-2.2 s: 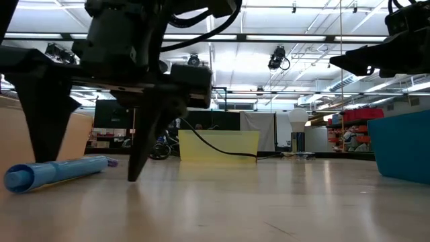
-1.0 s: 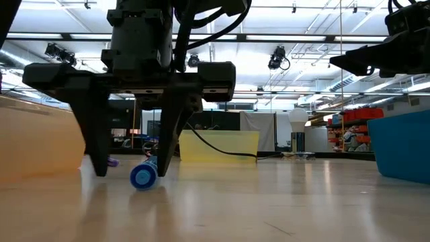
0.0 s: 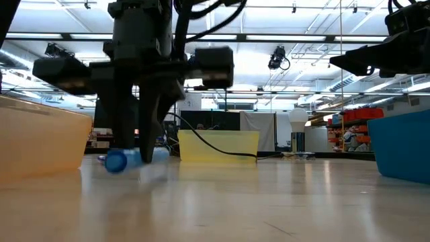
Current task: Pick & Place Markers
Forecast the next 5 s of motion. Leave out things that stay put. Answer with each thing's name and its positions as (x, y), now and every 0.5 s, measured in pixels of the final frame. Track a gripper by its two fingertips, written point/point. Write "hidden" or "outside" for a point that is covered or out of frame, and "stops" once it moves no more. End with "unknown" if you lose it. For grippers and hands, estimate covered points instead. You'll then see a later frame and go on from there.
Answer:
blue marker: (136, 159) (129, 101) (104, 41) (119, 44) (134, 46) (159, 71) (181, 91) (199, 105) (202, 121) (206, 132) hidden
robot's left gripper: (126, 161)/(138, 160) (119, 105)/(129, 104) (95, 45)/(103, 43) (82, 23)/(89, 21) (125, 47)/(131, 45) (152, 71)/(157, 69) (181, 88)/(185, 87) (197, 105)/(201, 104) (198, 118)/(202, 117) (200, 135)/(204, 135) (198, 144)/(202, 143)

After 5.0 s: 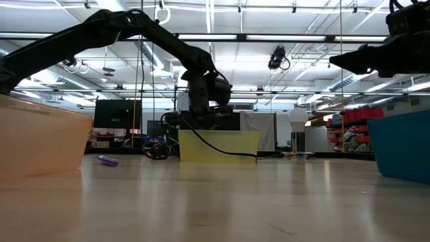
robot's left gripper: (198, 144)/(202, 143) (195, 145)/(212, 143) (204, 136)/(223, 131) (201, 113)/(219, 109) (202, 105)/(219, 101) (195, 111)/(212, 108) (175, 113)/(193, 109) (143, 114)/(162, 112) (136, 120)/(156, 119) (135, 137)/(155, 136) (137, 146)/(157, 146)

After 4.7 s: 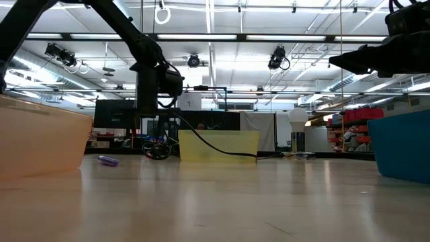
pink marker: (150, 157) (150, 157) (150, 157) (150, 157) (150, 155) (149, 127) (150, 105) (151, 88) (135, 74) (95, 48) (30, 13)
robot's left gripper: (135, 141)/(155, 141) (130, 148)/(150, 150) (134, 156)/(154, 157) (145, 157)/(150, 157) (146, 153)/(148, 153) (146, 127)/(149, 127) (153, 98)/(155, 98) (145, 87)/(147, 87) (132, 78)/(134, 78) (90, 50)/(93, 50) (15, 10)/(19, 10)

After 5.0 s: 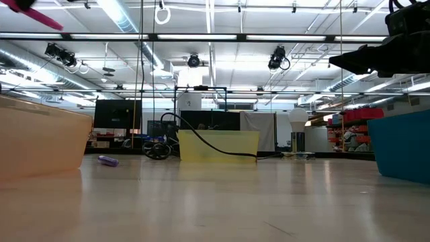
pink marker: (30, 13) (3, 4) (1, 42) (0, 82) hidden hidden hidden hidden hidden hidden hidden
robot's left gripper: (15, 10)/(19, 10) outside outside outside outside outside outside outside outside/(38, 82) (69, 69)/(105, 70) (90, 73)/(121, 74)

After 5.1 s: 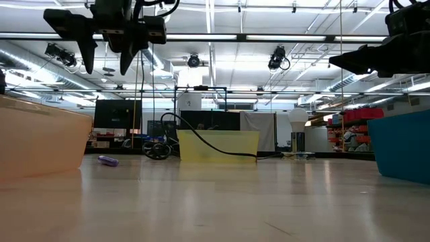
purple marker: (108, 161) (108, 161) (108, 161) (108, 161) (108, 161) (112, 161) (116, 148) (119, 127) (123, 105) (114, 90) (97, 78)
robot's left gripper: (90, 73)/(121, 74) (82, 92)/(113, 96) (104, 119)/(135, 121) (96, 139)/(128, 141) (93, 155)/(126, 156) (102, 164)/(130, 164) (114, 164)/(121, 164) (114, 147)/(119, 147) (125, 112)/(130, 113) (123, 92)/(127, 93) (109, 81)/(114, 81)

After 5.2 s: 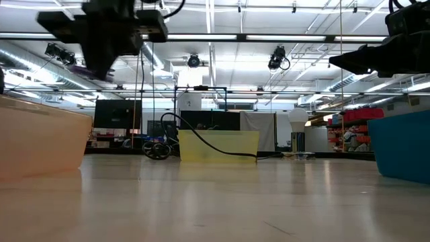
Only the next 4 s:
robot's left gripper: (93, 77)/(98, 77) (24, 65)/(30, 65) outside outside outside outside outside outside outside

